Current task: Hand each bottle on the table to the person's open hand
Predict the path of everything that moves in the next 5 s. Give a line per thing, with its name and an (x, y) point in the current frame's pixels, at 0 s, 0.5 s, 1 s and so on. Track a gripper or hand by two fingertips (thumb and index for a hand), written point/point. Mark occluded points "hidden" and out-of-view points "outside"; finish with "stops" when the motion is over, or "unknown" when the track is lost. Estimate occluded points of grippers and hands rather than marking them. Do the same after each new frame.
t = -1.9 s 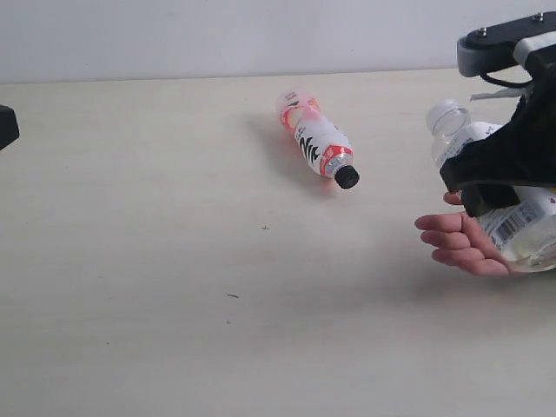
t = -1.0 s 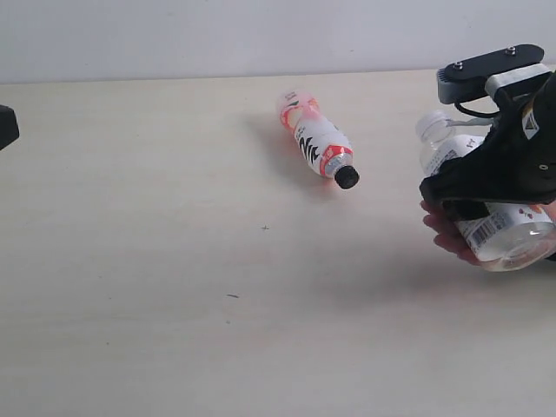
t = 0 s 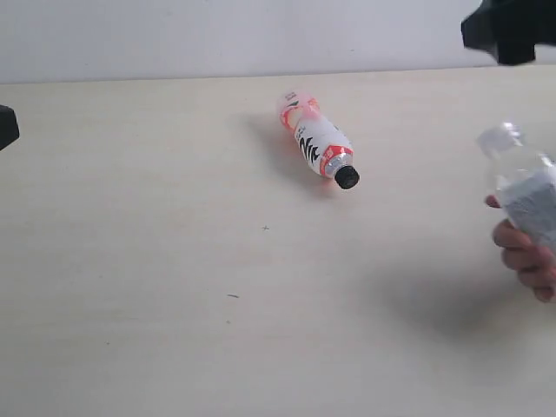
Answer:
pink bottle with black cap: (316, 137) (316, 137) (316, 137) (316, 137) (317, 138) (326, 110) (369, 47) (439, 66) (491, 166) (513, 215) (506, 220)
person's hand: (539, 174)/(486, 201) outside outside (431, 184)/(395, 203) (430, 189)/(395, 210) (427, 192)/(394, 213) (427, 190)/(392, 211) (434, 189)/(399, 211) (450, 195)/(423, 218) (462, 200)/(443, 222) (467, 197)/(449, 222)
robot's right gripper: (472, 23)/outside outside (362, 56)/(420, 28) (291, 101)/(340, 81) (291, 146)/(335, 126) (301, 135)/(333, 121) (331, 34)/(375, 20) (411, 35)/(466, 17) (457, 206)/(513, 190) (495, 225)/(554, 208) (487, 217)/(551, 198)

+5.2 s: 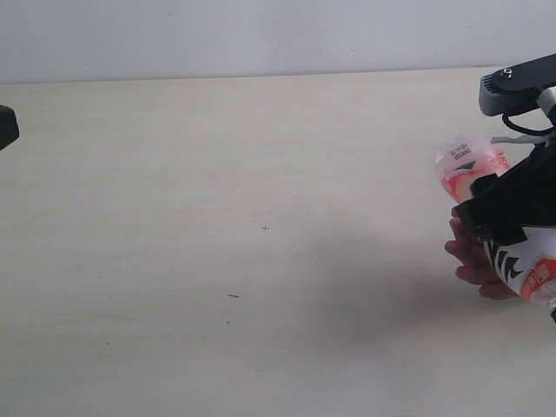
pink bottle with black cap: (503, 222) (507, 221) (522, 198) hidden hidden hidden hidden hidden hidden hidden hidden
person's hand: (469, 195)/(451, 222) (477, 192)/(453, 218) (508, 169)/(466, 190) outside outside outside outside outside outside outside outside
robot's left gripper: (13, 113)/(14, 113) (13, 113)/(14, 113) (13, 113)/(14, 113) (13, 113)/(14, 113) (13, 113)/(14, 113) (13, 113)/(14, 113) (13, 113)/(14, 113) (13, 113)/(14, 113) (13, 113)/(14, 113) outside outside
robot's right gripper: (476, 224)/(553, 200) (469, 199)/(551, 178) outside outside outside outside outside stops

